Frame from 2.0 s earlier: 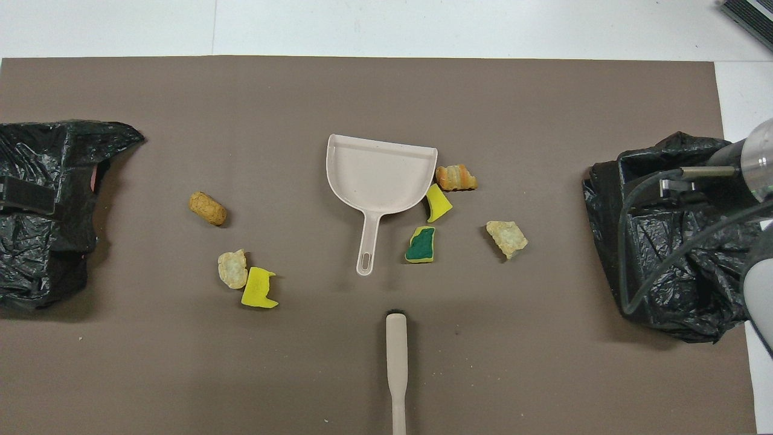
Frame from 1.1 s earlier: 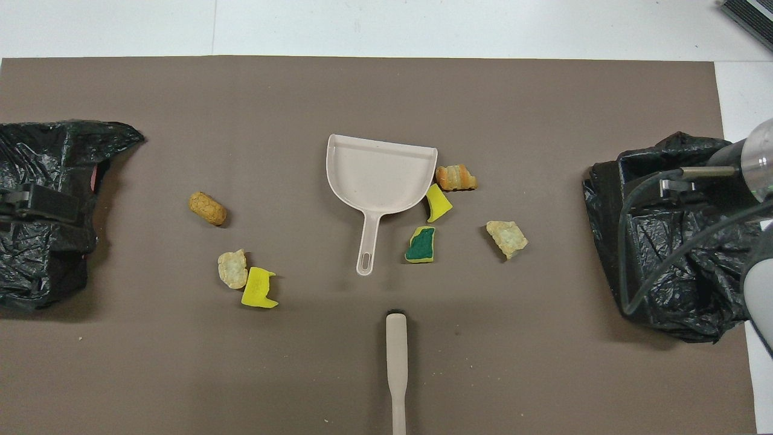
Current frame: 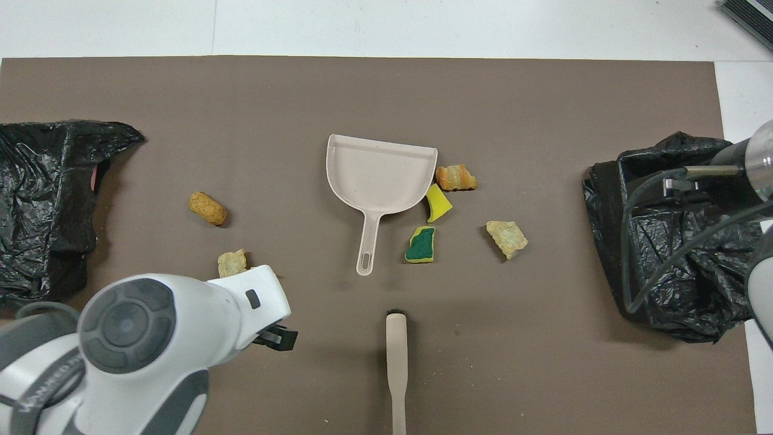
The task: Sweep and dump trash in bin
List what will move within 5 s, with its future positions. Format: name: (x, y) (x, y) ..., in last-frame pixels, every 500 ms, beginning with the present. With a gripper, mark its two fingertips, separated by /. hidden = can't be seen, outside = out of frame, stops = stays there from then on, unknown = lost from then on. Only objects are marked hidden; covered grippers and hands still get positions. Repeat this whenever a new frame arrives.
beige dustpan: (379, 185) (379, 185) (379, 185) (379, 185) (379, 185) (379, 185) (379, 185) (379, 185) (379, 185) (370, 187) (350, 191)
beige hand brush: (396, 376) (396, 376) (396, 376) (394, 375) (375, 367) (306, 350) (221, 328) (191, 305) (187, 270) (186, 248) (205, 260)
brown nugget: (208, 208) (208, 208) (208, 208) (208, 208) (208, 208) (208, 208) (208, 208) (208, 208) (208, 208) (215, 201) (257, 223)
robot's left gripper: (280, 331)/(228, 314) (364, 364)/(316, 351) (414, 410)/(367, 402) (412, 423)/(374, 417) (391, 408)/(378, 407) (316, 396)/(301, 399) (236, 349)/(222, 357) (212, 328)/(199, 336) (203, 296)/(191, 301) (191, 277)/(178, 278) (195, 287)/(184, 281)
robot's right gripper: (705, 207)/(633, 204) (704, 207)/(632, 204) (703, 207)/(631, 204) (696, 207)/(625, 205) (593, 185)/(532, 180) (468, 206)/(415, 200) (407, 229)/(360, 227) (393, 237)/(359, 237) (389, 237)/(362, 236) (379, 240)/(364, 240) (379, 237)/(365, 244)

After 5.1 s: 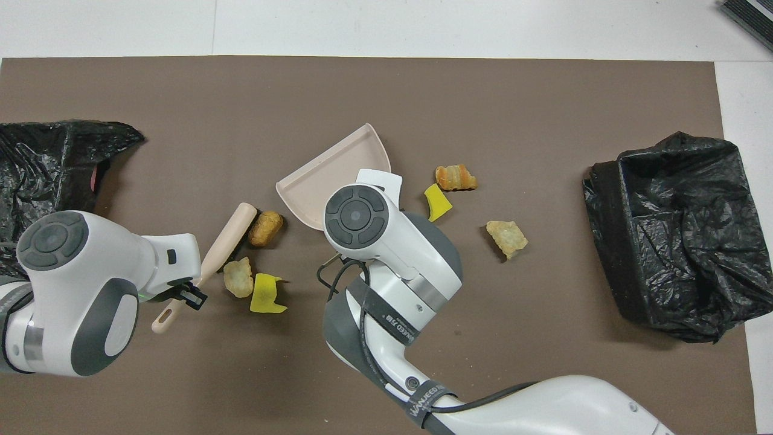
beige dustpan: (345, 192) (349, 199) (374, 219) (380, 241) (366, 257) (363, 259) (361, 257) (361, 257) (367, 241) (385, 218) (454, 192)
beige hand brush: (209, 263) (213, 268) (197, 274) (189, 290) (201, 311) (239, 310) (291, 299) (343, 288) (289, 270) (280, 283) (308, 324)
brown nugget: (266, 228) (280, 249) (280, 249) (280, 249) (280, 249) (285, 247) (311, 241) (363, 231) (373, 216) (397, 193) (464, 167)
pale rounded bread piece: (238, 277) (246, 289) (246, 289) (246, 289) (246, 289) (263, 285) (310, 275) (364, 263) (371, 247) (392, 226) (457, 202)
large yellow sponge scrap: (266, 295) (277, 300) (277, 300) (277, 300) (277, 300) (289, 302) (319, 303) (350, 295) (333, 282) (353, 260) (423, 235)
robot's left gripper: (197, 293)/(187, 287) (196, 297)/(186, 289) (185, 290)/(173, 284) (186, 317)/(172, 318) (210, 338)/(197, 342) (248, 338)/(236, 342) (310, 317)/(299, 321) (361, 311)/(350, 314) (307, 295)/(295, 299) (292, 308)/(280, 311) (320, 349)/(307, 351)
robot's right gripper: (385, 235)/(373, 244) (408, 220)/(402, 233) (440, 205)/(438, 221) (442, 220)/(445, 235) (424, 231)/(427, 246) (420, 235)/(422, 250) (420, 235)/(422, 250) (420, 235)/(422, 249) (427, 223)/(429, 238) (452, 204)/(454, 219) (522, 177)/(523, 193)

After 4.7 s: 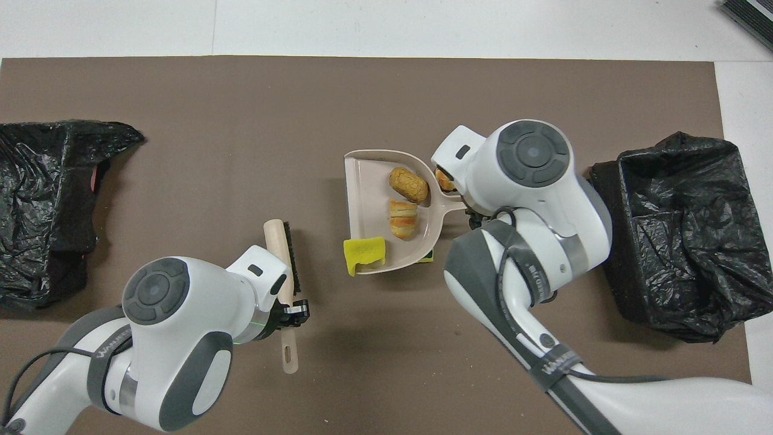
beige dustpan: (397, 210) (483, 183) (613, 179) (716, 217) (736, 220) (733, 231) (736, 241) (735, 238) (680, 205) (580, 153) (471, 108)
beige hand brush: (283, 292) (321, 341) (340, 360) stops
brown nugget: (408, 185) (492, 157) (620, 152) (729, 188) (746, 192) (698, 210) (666, 236) (658, 250) hidden hidden (658, 250)
pale rounded bread piece: (403, 219) (485, 193) (615, 190) (738, 225) (759, 225) (719, 242) (688, 268) (678, 283) hidden hidden (678, 282)
large yellow sponge scrap: (364, 253) (454, 226) (598, 224) (724, 254) (746, 255) (706, 272) (689, 294) (691, 306) hidden hidden (691, 306)
robot's left gripper: (296, 318)/(284, 321) (332, 368)/(319, 370) (351, 397)/(339, 398) (357, 369)/(312, 378) (303, 289)/(259, 296) (235, 234)/(191, 234) (189, 208)/(138, 208) (148, 197)/(91, 199) (93, 205)/(29, 210) (80, 220)/(12, 225) (68, 219)/outside
robot's right gripper: (470, 193)/(472, 209) (560, 171)/(561, 188) (696, 164)/(698, 181) outside outside outside outside outside outside (660, 181)/(648, 198) (517, 152)/(502, 162)

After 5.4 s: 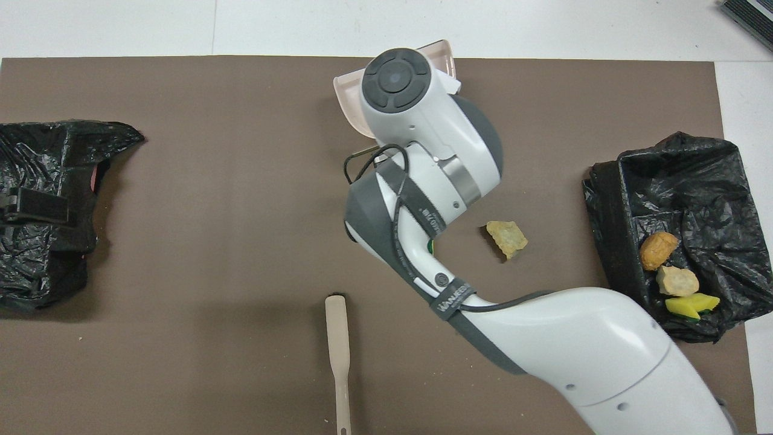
beige dustpan: (401, 101) (348, 131) (333, 151) stops
beige hand brush: (339, 360) (339, 360) (339, 360) (339, 360) (339, 360) (339, 360) (339, 360) (339, 360) (339, 360) (364, 358) (445, 334)
robot's left gripper: (68, 219)/(0, 226) (68, 219)/(0, 226) (68, 219)/(0, 226) (68, 219)/(0, 226) (69, 218)/(1, 225) (73, 213)/(5, 219) (126, 192)/(64, 189) (230, 168)/(176, 158) (319, 181)/(272, 172) (345, 199)/(301, 194) (335, 201)/(319, 199)
robot's right gripper: (426, 160)/(411, 165) (354, 187)/(338, 187) (341, 205)/(327, 205) (342, 206)/(318, 206) (346, 240)/(298, 240) (339, 333)/(290, 337) (362, 374)/(316, 377) (365, 419)/(318, 421) (350, 421)/(334, 422) (353, 418)/(339, 419) (453, 407)/(437, 406)

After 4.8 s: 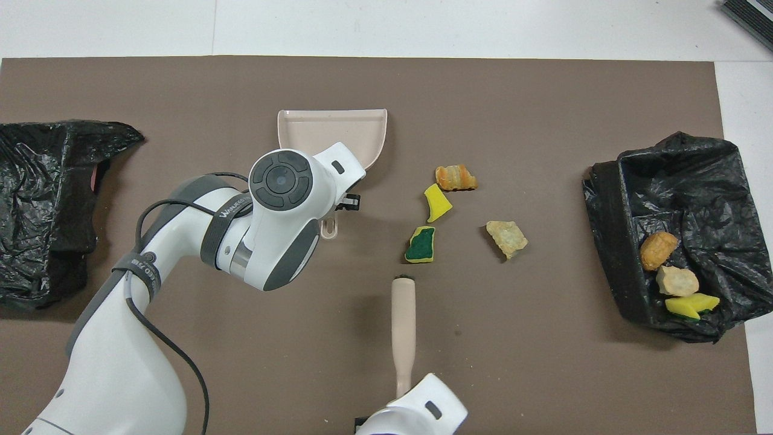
beige dustpan: (332, 155) (329, 149) (302, 138) (292, 178) (298, 208) (322, 231) (332, 235) (335, 231) (336, 226) stops
beige hand brush: (403, 356) (514, 296) (580, 260) (563, 262) (518, 266) (452, 266) (394, 265) (421, 233) (481, 193) (478, 189) (412, 223)
orange striped pastry piece: (455, 178) (455, 178) (455, 178) (455, 178) (455, 178) (455, 178) (455, 178) (455, 178) (455, 178) (430, 189) (364, 218)
small yellow sponge scrap: (437, 203) (437, 203) (437, 203) (437, 203) (437, 203) (419, 196) (398, 191) (391, 190) (391, 190) (378, 192) (342, 196)
green and yellow sponge scrap: (420, 245) (420, 245) (420, 245) (420, 245) (420, 245) (396, 250) (348, 257) (333, 255) stops
pale angular bread piece: (507, 238) (507, 238) (507, 238) (507, 238) (488, 236) (423, 235) (368, 240) (353, 235) (357, 227) (354, 224) (345, 219)
robot's left gripper: (342, 202)/(314, 199) (326, 196)/(312, 194) (278, 189)/(264, 182) (237, 211)/(228, 199) (233, 229)/(229, 214) (259, 242)/(259, 226) (272, 245)/(271, 230) (271, 245)/(269, 230) (273, 247)/(270, 232) stops
robot's right gripper: (405, 422)/(390, 421) (525, 361)/(509, 361) (594, 318)/(579, 318) (583, 311)/(570, 311) (532, 314)/(519, 315) (472, 314)/(459, 316) (399, 321)/(387, 324) (437, 289)/(424, 292) (519, 225)/(506, 228) (502, 226)/(490, 229) (417, 279)/(406, 284)

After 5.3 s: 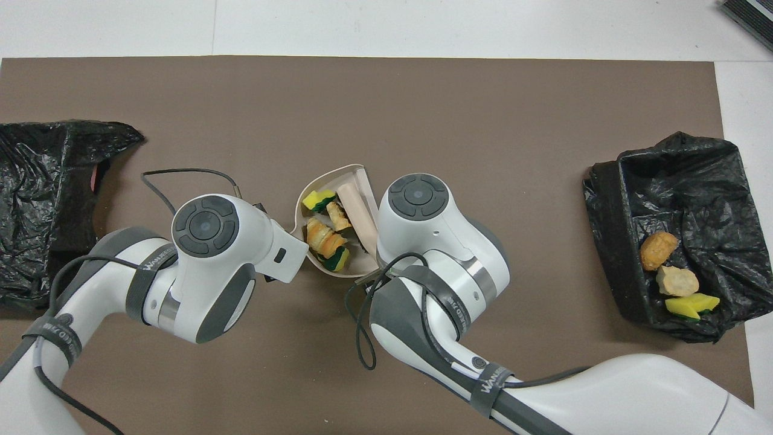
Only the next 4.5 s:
beige dustpan: (337, 225) (323, 219) (285, 200) (212, 197) (130, 199) (38, 213) (0, 219) hidden hidden hidden
beige hand brush: (371, 244) (381, 247) (372, 306) (372, 336) (374, 356) stops
orange striped pastry piece: (322, 237) (314, 223) (280, 204) (209, 200) (128, 202) (38, 219) hidden hidden (45, 190) (45, 190)
small yellow sponge scrap: (319, 199) (314, 190) (279, 170) (209, 164) (130, 164) (39, 173) hidden hidden (14, 167) (14, 167)
green and yellow sponge scrap: (333, 255) (317, 248) (278, 230) (204, 227) (122, 230) (35, 244) hidden hidden hidden hidden
pale angular bread piece: (339, 216) (339, 206) (304, 187) (234, 183) (156, 185) (61, 198) (12, 203) stops
robot's left gripper: (277, 251)/(273, 237) (265, 242)/(262, 228) (218, 221)/(216, 206) (142, 204)/(140, 188) (44, 211)/(45, 194) outside outside outside outside outside
robot's right gripper: (403, 289)/(392, 295) (419, 294)/(406, 300) (390, 364)/(376, 365) (380, 422)/(367, 423) (385, 418)/(372, 418) (383, 412)/(365, 413) (405, 329)/(357, 321) (444, 279)/(391, 271) (473, 263)/(418, 257) (566, 219)/(504, 206)

